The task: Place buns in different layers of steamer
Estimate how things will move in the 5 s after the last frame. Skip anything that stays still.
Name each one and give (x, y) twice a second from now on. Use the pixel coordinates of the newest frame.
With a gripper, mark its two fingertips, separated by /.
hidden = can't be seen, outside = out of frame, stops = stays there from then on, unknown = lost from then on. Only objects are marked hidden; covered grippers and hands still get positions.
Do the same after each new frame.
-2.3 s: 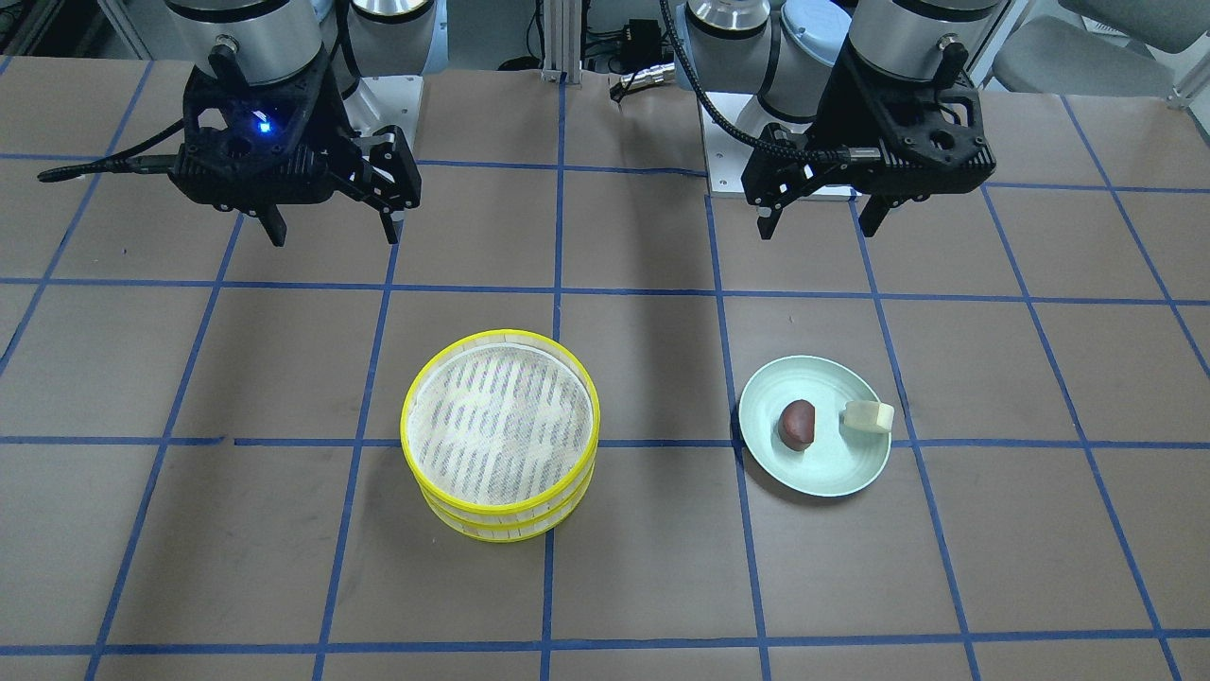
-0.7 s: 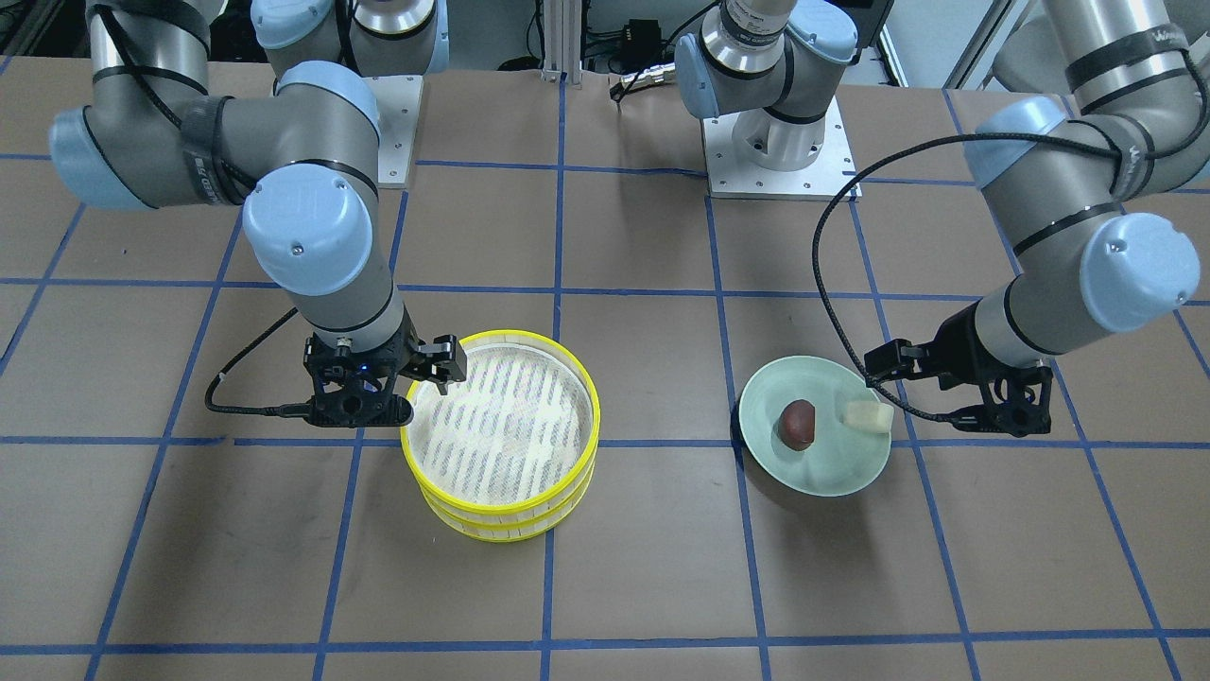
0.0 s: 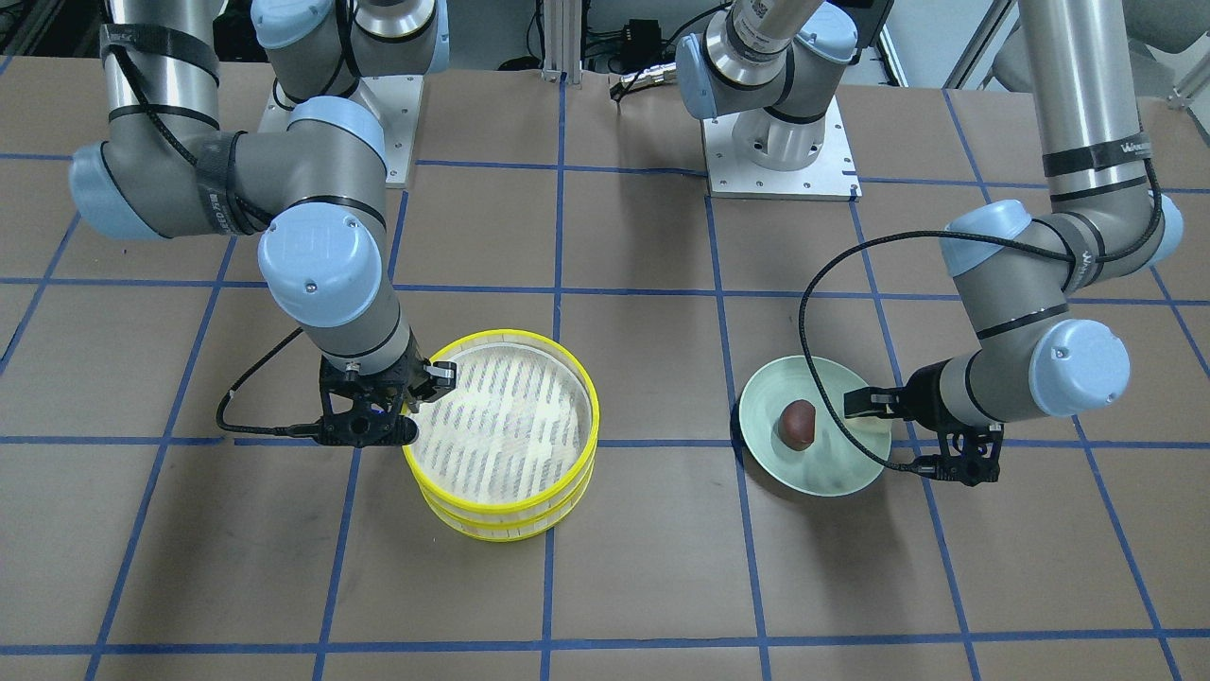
yellow-rimmed steamer layer: (501, 428) (493, 401) (407, 399) (331, 403) (262, 409) (248, 409) (250, 409) (288, 407) (364, 405) (440, 402) (491, 398)
yellow-rimmed steamer layer: (503, 452) (513, 422) stops
cream-white bun: (868, 416) (863, 414) (869, 416) hidden hidden hidden hidden hidden hidden (582, 399) hidden
robot's left gripper: (904, 413)/(845, 410) (876, 413)/(858, 412) (883, 420)/(876, 419) (830, 412)/(825, 412) (639, 392)/(634, 392) (545, 373)/(539, 374) (555, 374)/(507, 382) (690, 396)/(614, 401) (844, 424)/(770, 422) (846, 429)/(785, 424) (828, 429)/(772, 423)
robot's right gripper: (415, 403)/(401, 403) (399, 397)/(391, 396) (314, 381)/(306, 380) (182, 381)/(174, 379) (146, 381)/(138, 380) (148, 381)/(140, 379) (150, 380)/(142, 378) (151, 380)/(143, 378) (202, 378)/(194, 376) (333, 375)/(326, 374) (405, 371)/(399, 370)

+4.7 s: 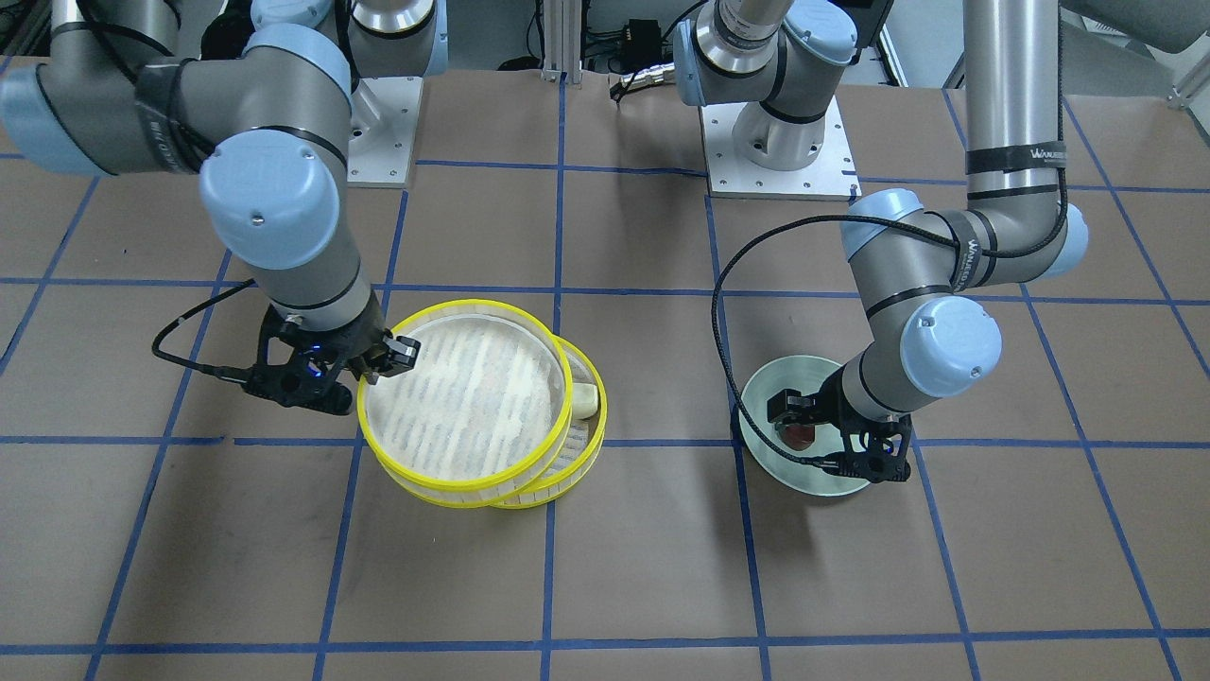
yellow-rimmed steamer layer: (465, 401) (504, 396) (510, 394) stops
brown bun: (798, 424) (798, 424) (796, 410) (793, 395) (791, 380) (710, 352) (619, 346) (564, 357) (539, 370) (513, 383) (505, 388)
robot's left gripper: (838, 429)/(779, 424) (819, 429)/(777, 424) (806, 427)/(791, 425) (816, 425)/(804, 424) (804, 386)/(795, 385) (716, 340)/(707, 340) (610, 332)/(601, 333) (553, 364)/(545, 366) (538, 368)/(494, 379) (551, 358)/(478, 371) (666, 379)/(589, 384)
robot's right gripper: (370, 374)/(362, 372) (413, 371)/(406, 370) (424, 373)/(418, 371) (426, 368)/(419, 366) (434, 370)/(391, 363) (422, 339)/(335, 324) (399, 282)/(302, 268) (335, 285)/(230, 275) (306, 271)/(199, 272) (331, 231)/(228, 231) (337, 229)/(230, 231)

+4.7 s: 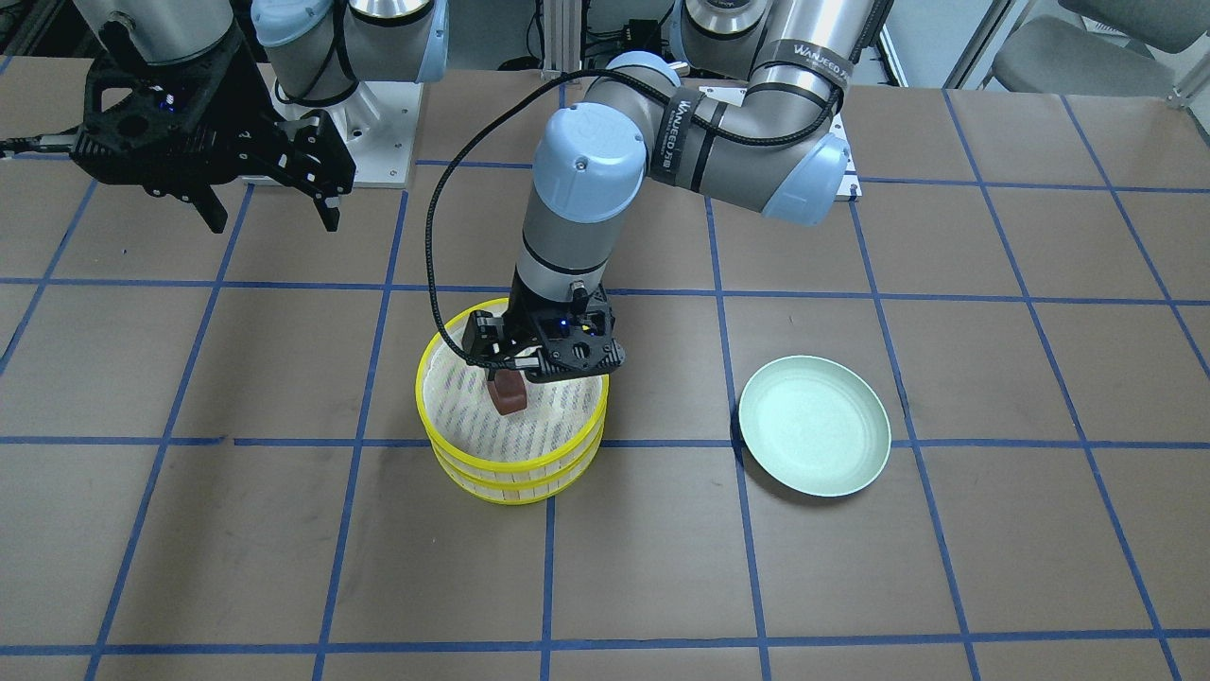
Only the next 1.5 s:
robot's left gripper: (569, 363)/(495, 374) (721, 376)/(641, 378) (835, 303)/(743, 303) (869, 255)/(771, 256)
robot's right gripper: (332, 226)/(228, 226) (348, 227)/(241, 232) (369, 222)/(265, 229) (369, 213)/(267, 219)

